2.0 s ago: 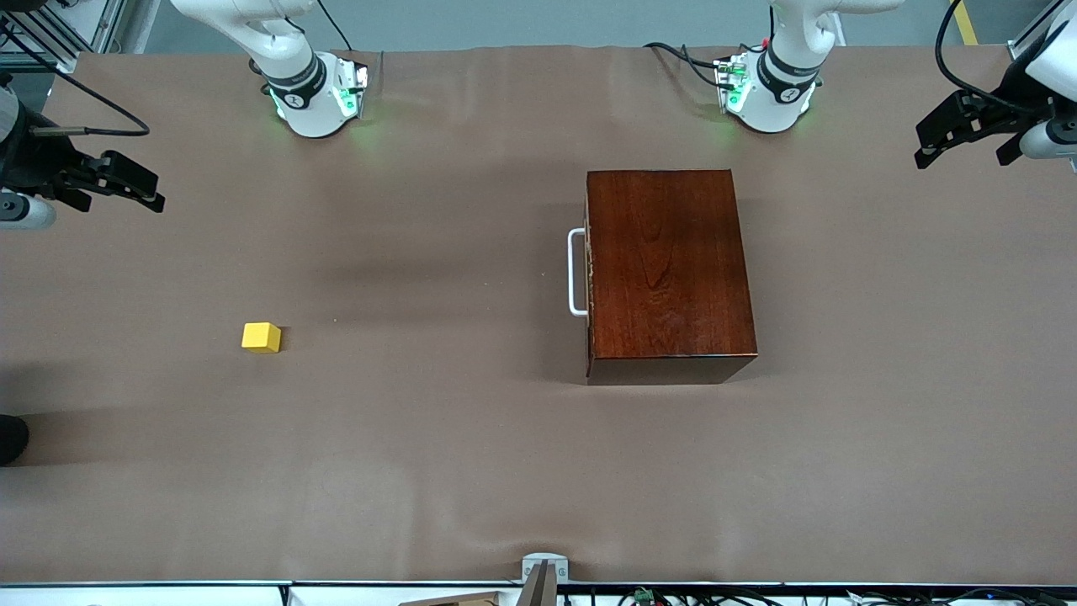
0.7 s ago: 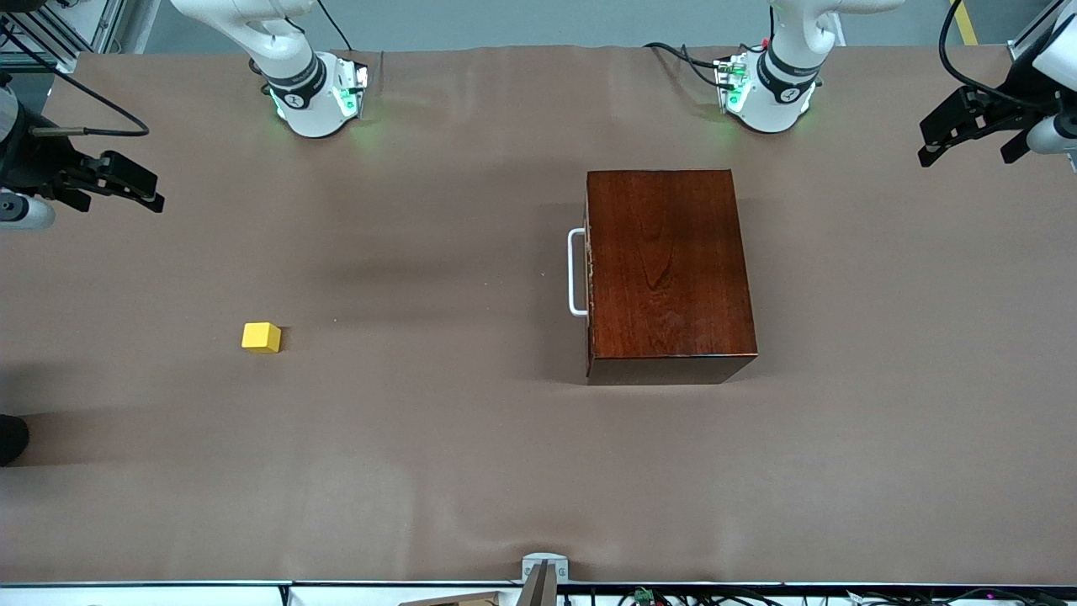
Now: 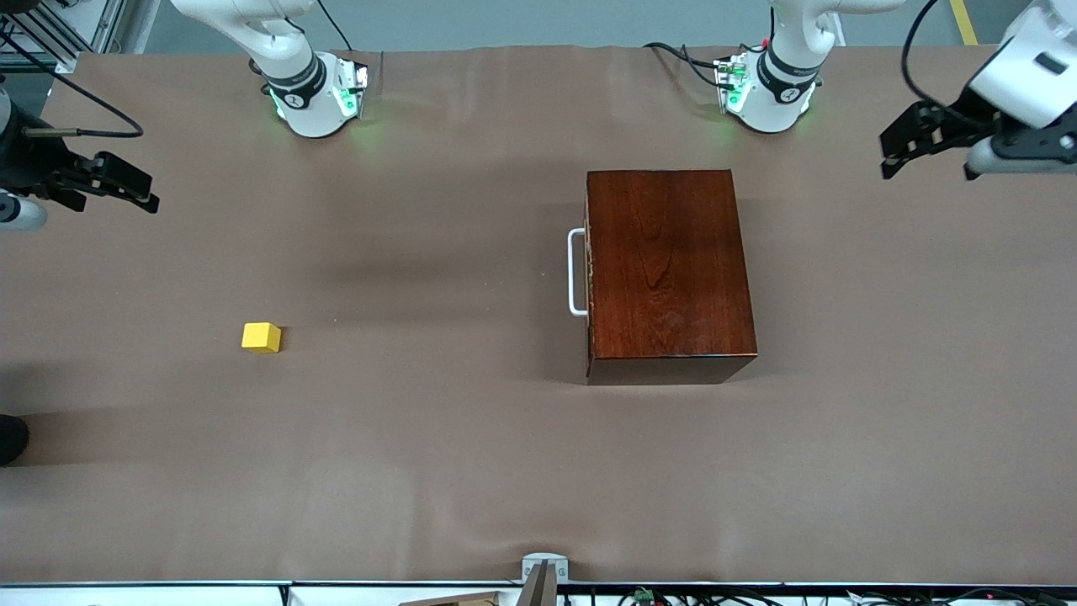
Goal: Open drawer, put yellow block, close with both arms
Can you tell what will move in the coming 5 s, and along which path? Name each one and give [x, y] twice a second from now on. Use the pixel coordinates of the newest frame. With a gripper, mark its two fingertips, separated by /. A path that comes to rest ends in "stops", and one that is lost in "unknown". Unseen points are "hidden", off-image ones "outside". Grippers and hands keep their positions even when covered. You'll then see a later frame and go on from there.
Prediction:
wooden drawer with white handle: [658, 274] [658, 274] [658, 274] [658, 274] [658, 274] [658, 274] [658, 274] [652, 275] [643, 276] [615, 276] [586, 276]
robot's left gripper: [886, 174]/[962, 175] [742, 213]/[812, 214] [582, 250]/[642, 248] [511, 265]/[563, 259] [516, 276]/[562, 265] [523, 284]/[567, 269] [530, 279]/[573, 267] [530, 277]/[573, 267] [517, 282]/[560, 270] [482, 284]/[526, 270] [449, 285]/[495, 271]

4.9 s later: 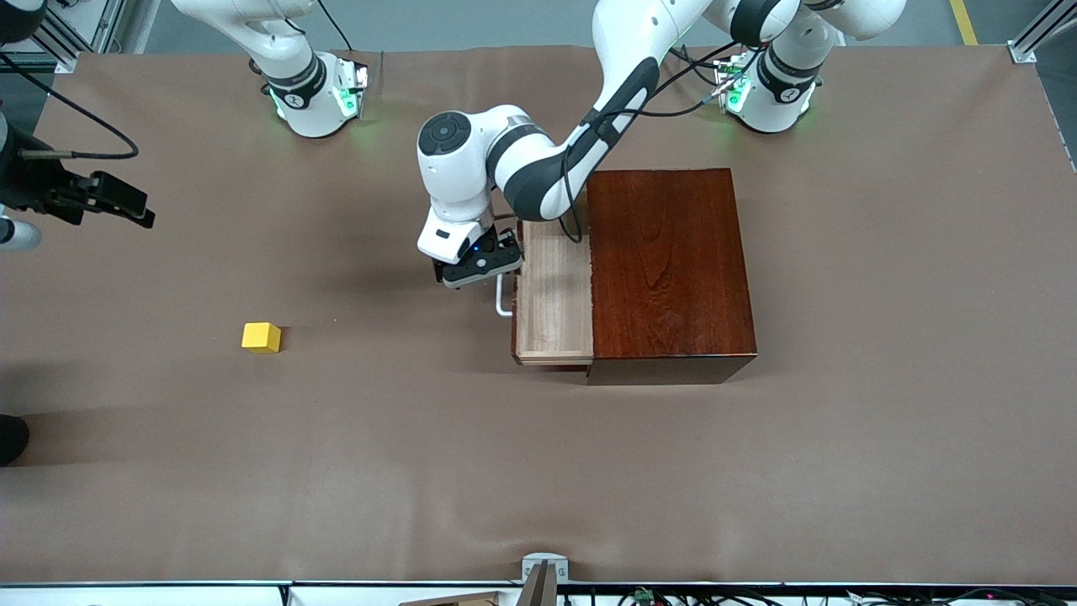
yellow block: [261, 337] [261, 337] [261, 337] [261, 337] [261, 337] [261, 337] [261, 337] [260, 338] [256, 334] [263, 323] [303, 296]
robot's left gripper: [457, 285]/[502, 271] [437, 284]/[482, 271] [450, 298]/[496, 280] [468, 282]/[521, 263] [615, 268]/[678, 243] [818, 260]/[894, 242] [928, 241]/[1007, 227] [935, 186]/[1013, 177] [913, 181]/[991, 175] [923, 169]/[1001, 161] [935, 169]/[1012, 160]
robot's right gripper: [84, 219]/[150, 222] [114, 249]/[176, 252] [136, 277]/[194, 281] [166, 301]/[220, 306] [200, 317]/[247, 322] [220, 329]/[263, 335] [236, 335]/[278, 338] [244, 334]/[271, 335] [240, 333]/[265, 332] [238, 320]/[265, 321] [279, 292]/[308, 301]

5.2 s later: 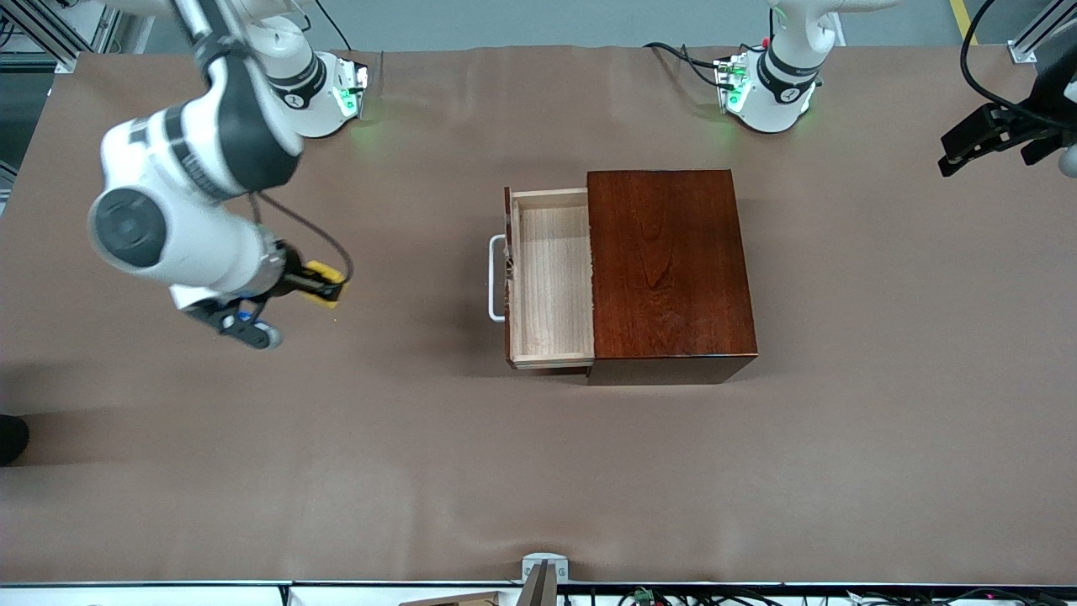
yellow block: [323, 283] [394, 261] [464, 243] [522, 244] [534, 254] [543, 262] stops
robot's left gripper: [945, 170]/[1021, 159] [949, 171]/[1025, 159] [962, 171]/[1038, 157] [955, 171]/[1031, 158] [957, 169]/[1033, 156] [959, 169]/[1035, 156] [958, 169]/[1034, 156] [916, 185]/[993, 178] [753, 233]/[820, 238] [608, 258]/[666, 249] [477, 292]/[525, 273]
robot's right gripper: [307, 276]/[335, 289] [393, 237]/[418, 257] [458, 229]/[475, 254] [519, 230]/[530, 257] [533, 240]/[541, 266] [539, 247]/[547, 272] [537, 247]/[546, 279] [522, 226]/[536, 275] [459, 246]/[474, 299] [376, 256]/[400, 310] [286, 246]/[320, 296]

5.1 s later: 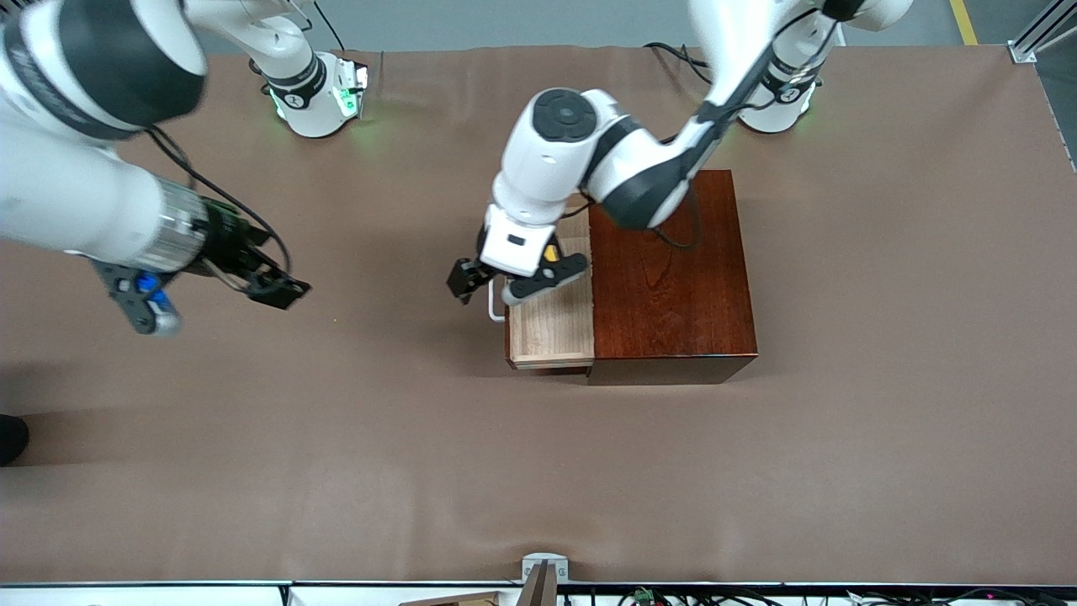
yellow block: [542, 264] [542, 264] [542, 264] [553, 264] [572, 262] [591, 261] hidden hidden hidden hidden hidden
wooden drawer with white handle: [579, 278] [579, 278] [579, 278] [591, 277] [611, 277] [632, 276] [649, 275] [658, 274] stops
robot's left gripper: [461, 299]/[507, 280] [431, 309]/[465, 282] [441, 308]/[468, 278] [457, 309]/[482, 277] [475, 313]/[496, 277] [520, 316]/[535, 275] [554, 319]/[564, 275] [531, 321]/[546, 279] [556, 295]/[589, 252] [725, 270]/[777, 228] [843, 235]/[911, 204]
robot's right gripper: [265, 240]/[302, 287] [183, 213]/[229, 253] [127, 208]/[180, 235] [130, 198]/[188, 210] [106, 208]/[168, 210] [81, 215]/[148, 212] [75, 214]/[144, 211] stops

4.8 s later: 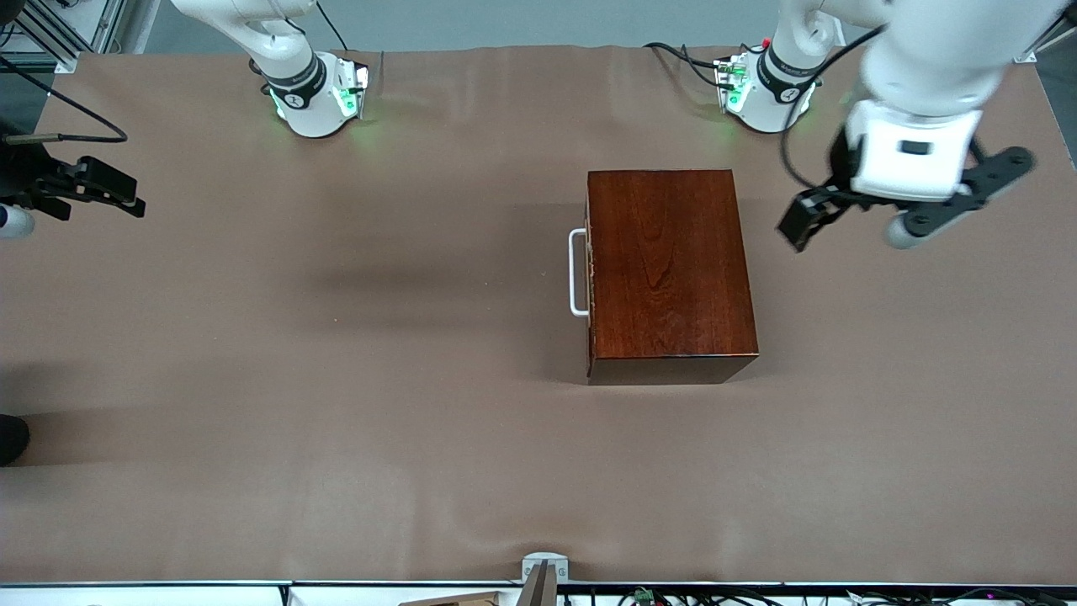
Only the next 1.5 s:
robot's left gripper: [799, 245]/[860, 208] [874, 216]/[947, 196] [903, 177]/[980, 168] [916, 169]/[991, 162]

